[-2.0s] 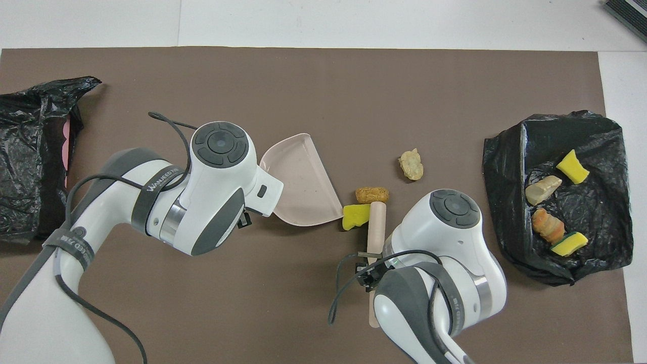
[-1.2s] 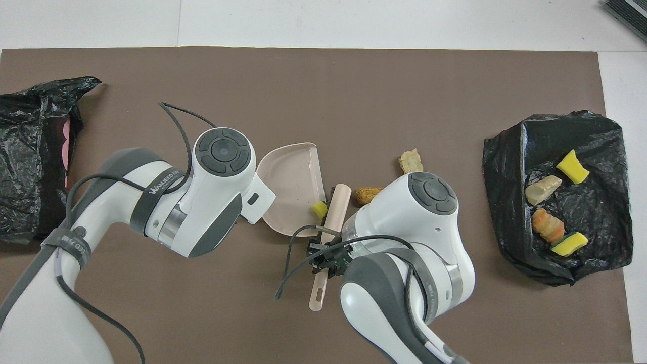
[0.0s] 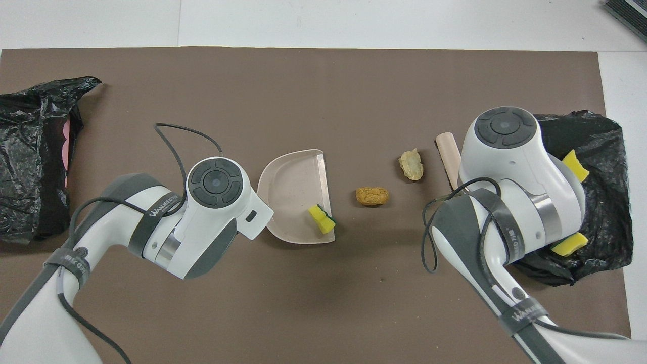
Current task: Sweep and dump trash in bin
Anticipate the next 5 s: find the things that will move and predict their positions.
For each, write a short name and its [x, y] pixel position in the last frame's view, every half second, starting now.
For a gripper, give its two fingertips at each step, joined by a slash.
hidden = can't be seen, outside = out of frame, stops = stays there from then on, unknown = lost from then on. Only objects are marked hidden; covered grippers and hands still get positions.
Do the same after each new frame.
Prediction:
beige dustpan: [283, 198] [284, 196] [284, 195] [282, 195] [270, 188] [237, 156] [173, 130] [88, 140] [21, 150] [1, 157] hidden
beige hand brush: [462, 189] [414, 209] [360, 228] [330, 237] [344, 248] [345, 295] [341, 309] stops
yellow-green sponge piece: [321, 218] [323, 215] [300, 213] [282, 213] [269, 206] [236, 177] [171, 153] [81, 162] [20, 169] hidden hidden
golden brown nugget: [372, 195] [364, 201] [320, 193] [281, 186] [262, 181] [227, 150] [162, 123] [72, 130] [11, 135] hidden [1, 132]
pale pastry piece: [410, 165] [380, 175] [335, 185] [302, 192] [283, 186] [251, 156] [189, 132] [101, 141] [41, 149] hidden [11, 170]
robot's left gripper: [232, 211]/[230, 198] [233, 213]/[231, 200] [233, 215]/[231, 203] [233, 216]/[230, 204] [218, 207]/[216, 195] [178, 178]/[176, 165] [107, 153]/[105, 139] [6, 156]/[5, 142] outside outside outside
robot's right gripper: [480, 214]/[469, 217] [446, 228]/[436, 230] [371, 253]/[360, 255] [332, 269]/[321, 270] [349, 285]/[337, 284] [349, 333]/[337, 332] [348, 343]/[337, 343] [346, 345]/[335, 345] [353, 344]/[328, 344] [371, 311]/[329, 309] [412, 264]/[367, 260]

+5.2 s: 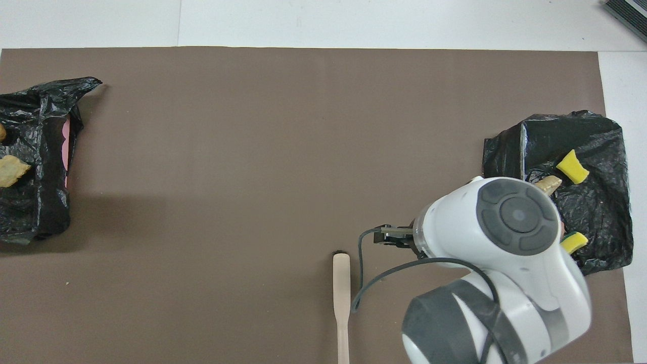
beige dustpan: hidden hidden [1, 174] [26, 130] [85, 129] [144, 129] [238, 135] [303, 157] [326, 164] stops
robot's left gripper: outside outside outside outside [1, 177]/outside [121, 180]/[107, 177] [242, 181]/[229, 181] [313, 211]/[300, 211] [338, 198]/[316, 199] [287, 149]/[246, 155] [212, 126]/[169, 129]
robot's right gripper: [436, 242]/[390, 237] [491, 206]/[442, 203] [561, 194]/[509, 193] [586, 192]/[535, 191] [600, 180]/[547, 178] [618, 183]/[562, 186] [619, 182]/[563, 186] [625, 183]/[569, 186] stops

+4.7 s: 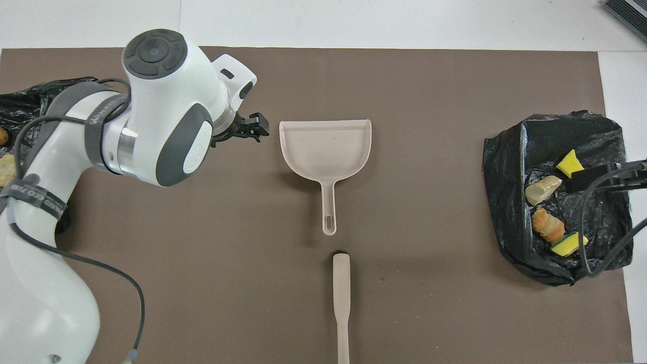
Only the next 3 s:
robot's left gripper: [256, 136]/[215, 141] [173, 125]/[128, 126] [105, 146]/[54, 142] [84, 171]/[28, 166] [82, 178]/[26, 173] [76, 175]/[19, 170] [76, 175]/[19, 170]

